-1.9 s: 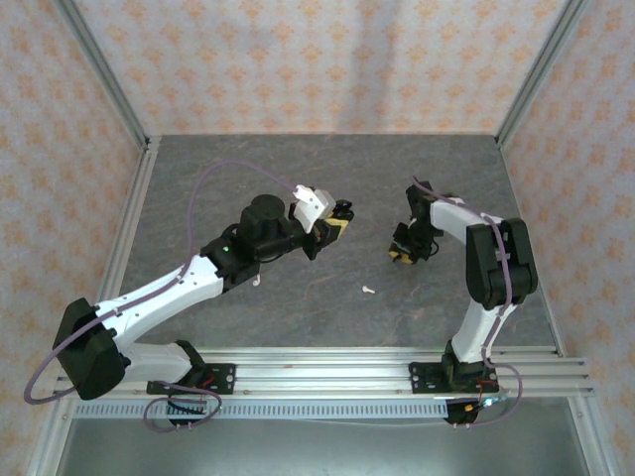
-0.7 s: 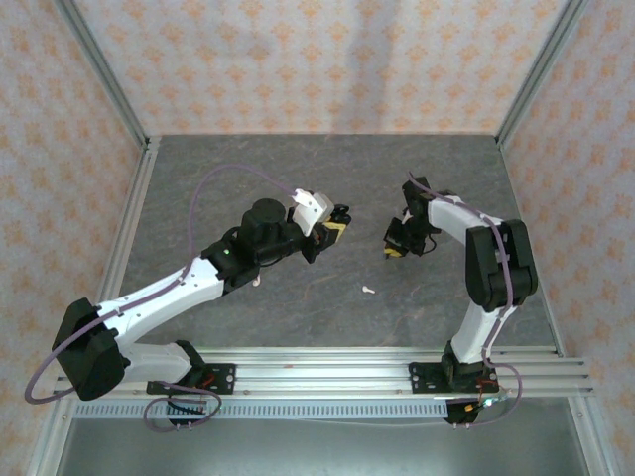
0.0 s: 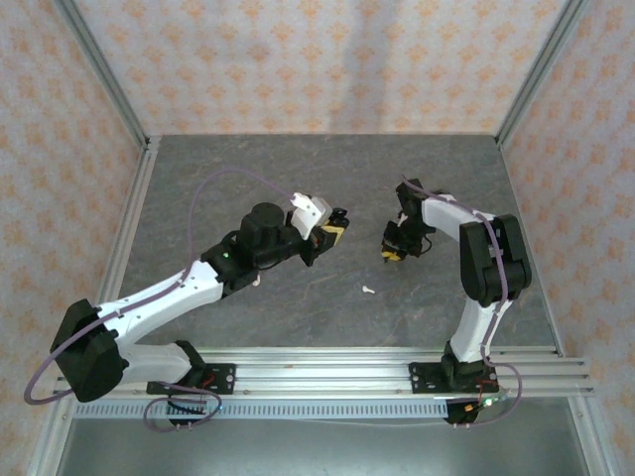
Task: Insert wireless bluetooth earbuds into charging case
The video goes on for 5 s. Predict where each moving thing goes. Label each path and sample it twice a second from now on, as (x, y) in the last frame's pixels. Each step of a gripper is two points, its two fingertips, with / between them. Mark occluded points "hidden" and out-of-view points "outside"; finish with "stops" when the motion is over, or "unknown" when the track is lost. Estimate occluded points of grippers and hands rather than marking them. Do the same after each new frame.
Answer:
black round charging case: (338, 218) (336, 219) (334, 218) (332, 217) (332, 217) (332, 217) (332, 220) (333, 219) (345, 203) (347, 197) (345, 196)
black earbud: (385, 259) (385, 259) (385, 259) (385, 259) (386, 260) (386, 260) (385, 259) (386, 232) (386, 180) (357, 188) (351, 194)
robot's left gripper: (337, 224)/(341, 228) (336, 224)/(339, 229) (332, 224)/(336, 228) (331, 223)/(335, 227) (331, 223)/(335, 227) (331, 223)/(335, 227) (331, 225)/(334, 230) (331, 225)/(335, 230) (346, 208)/(349, 212) (348, 202)/(352, 207) (347, 202)/(351, 206)
robot's right gripper: (384, 255)/(387, 256) (386, 244)/(395, 247) (381, 249)/(390, 249) (380, 253)/(388, 254) (381, 257)/(386, 258) (379, 257)/(387, 258) (382, 256)/(385, 256) (384, 235)/(386, 236) (389, 173)/(389, 173) (362, 182)/(363, 182) (356, 192)/(357, 192)

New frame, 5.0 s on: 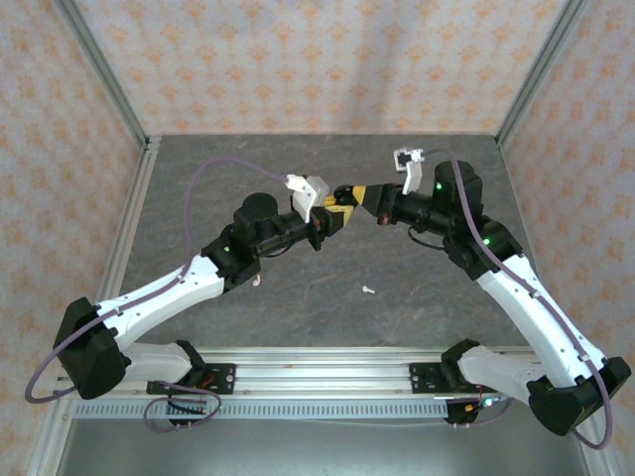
black round charging case: (345, 196) (346, 199) (346, 199) (345, 199) (342, 203) (337, 208) (319, 213) (296, 218) (274, 223) hidden hidden
robot's left gripper: (347, 202)/(351, 206) (348, 204)/(351, 208) (348, 206)/(351, 210) (348, 206)/(351, 210) (345, 204)/(348, 208) (338, 213)/(342, 217) (332, 219)/(336, 224) (325, 214)/(329, 217) (281, 221)/(286, 223) (239, 249)/(244, 247) (258, 242)/(263, 241)
robot's right gripper: (356, 192)/(357, 192) (355, 195)/(356, 194) (353, 201)/(355, 200) (350, 202)/(358, 198) (351, 184)/(362, 180) (336, 191)/(340, 191) (334, 202)/(336, 202) (343, 207)/(346, 206) (342, 202)/(346, 201) (329, 213)/(336, 214) (320, 206)/(331, 207)

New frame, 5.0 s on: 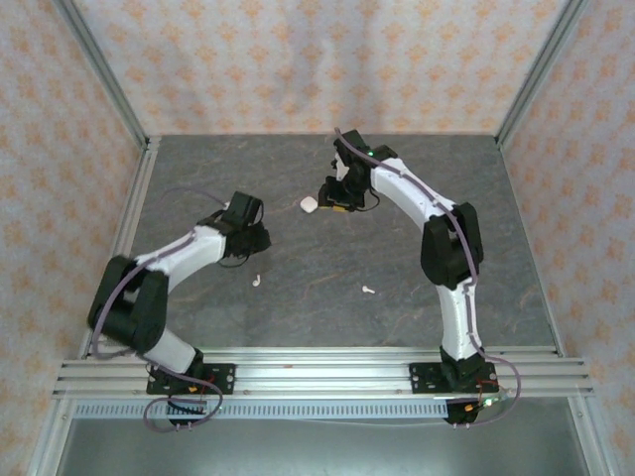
white charging case: (309, 204) (309, 204) (309, 204) (309, 206) (310, 207) (321, 222) (337, 248) (348, 263) stops
robot's left gripper: (259, 242)/(263, 240) (267, 223)/(271, 222) (246, 228)/(264, 225) (235, 225)/(255, 222) (231, 228)/(251, 224) (232, 241)/(252, 237) (249, 261)/(269, 258) (255, 269)/(274, 266) (246, 268)/(265, 264) stops
robot's right gripper: (320, 206)/(331, 207) (315, 200)/(328, 199) (300, 199)/(315, 196) (296, 204)/(312, 199) (299, 206)/(311, 201) (312, 221)/(323, 217) (330, 248)/(342, 247) (338, 262)/(355, 260) stops

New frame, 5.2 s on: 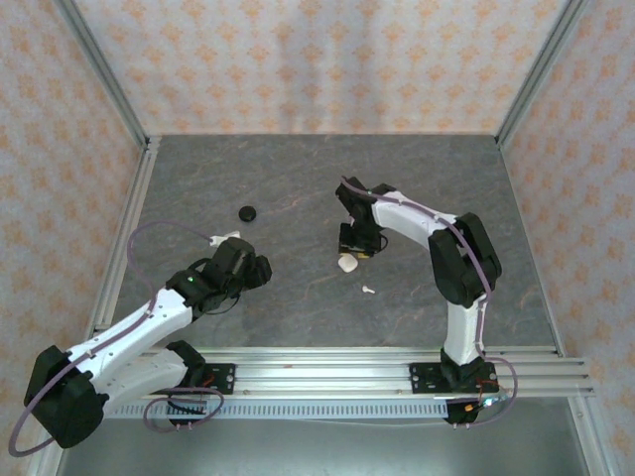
robot's left gripper: (245, 270)/(264, 266) (244, 272)/(263, 267) (243, 273)/(262, 269) (241, 274)/(261, 270) (269, 267)/(289, 270) (329, 239)/(339, 260) (347, 258)/(349, 281) (353, 256)/(353, 279) (351, 264)/(350, 285) (350, 266)/(351, 279) (352, 243)/(356, 257)
robot's right gripper: (344, 255)/(356, 255) (350, 249)/(356, 249) (342, 255)/(347, 255) (340, 262)/(346, 261) (339, 260)/(352, 259) (373, 263)/(389, 268) (389, 263)/(404, 270) (392, 256)/(407, 263) (392, 257)/(407, 264) (390, 259)/(403, 267) (383, 232)/(392, 241)

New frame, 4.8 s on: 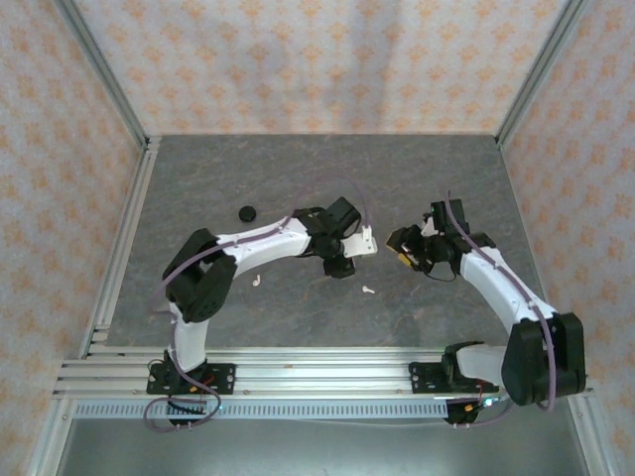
white charging case: hidden hidden hidden hidden (329, 235) (331, 228) (328, 236) (325, 240) (321, 237) (318, 238) (303, 236)
robot's left gripper: (349, 258)/(351, 270) (351, 234)/(355, 248) (347, 232)/(352, 247) (340, 233)/(345, 248) (333, 218)/(348, 246) (303, 211)/(321, 238) (314, 221)/(323, 240) (319, 230)/(324, 246) (321, 237)/(323, 246) (318, 243)/(318, 244) (304, 241)/(305, 242)
robot's right gripper: (386, 245)/(397, 254) (360, 233)/(369, 240) (345, 240)/(353, 244) (339, 242)/(342, 242) (335, 237)/(336, 238) (335, 227)/(337, 226) (332, 235)/(333, 234) (328, 239)/(329, 238) (324, 236)/(325, 234) (322, 237)/(324, 234) (326, 224)/(335, 221)

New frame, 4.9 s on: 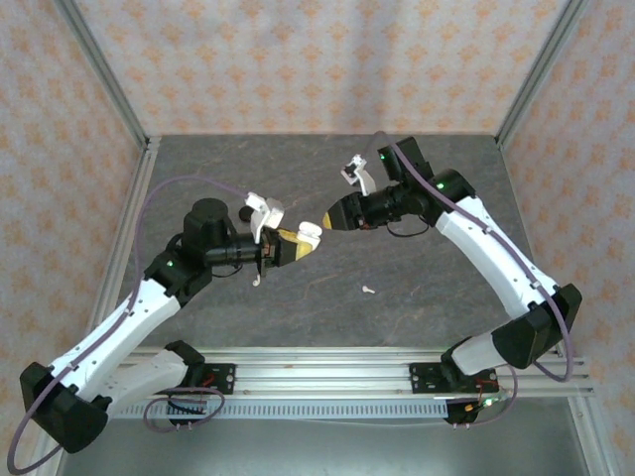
white charging case: (309, 235) (279, 240) (250, 244) (226, 248) (227, 251) (226, 252) (225, 254) (223, 255) (221, 256) stops
robot's left gripper: (307, 243)/(307, 244) (280, 235)/(281, 237) (242, 244)/(243, 245) (224, 259)/(226, 260) (226, 262)/(227, 263) (228, 263)/(229, 264) (224, 264)/(226, 265) (222, 266)/(224, 267) stops
robot's right gripper: (324, 226)/(332, 222) (326, 224)/(336, 225) (262, 264)/(272, 263) (242, 267)/(249, 265) (252, 277)/(260, 275) (266, 292)/(274, 289) (242, 269)/(245, 267) (250, 279)/(253, 277) (263, 286)/(271, 283) (245, 284)/(258, 281) (246, 287)/(259, 284)

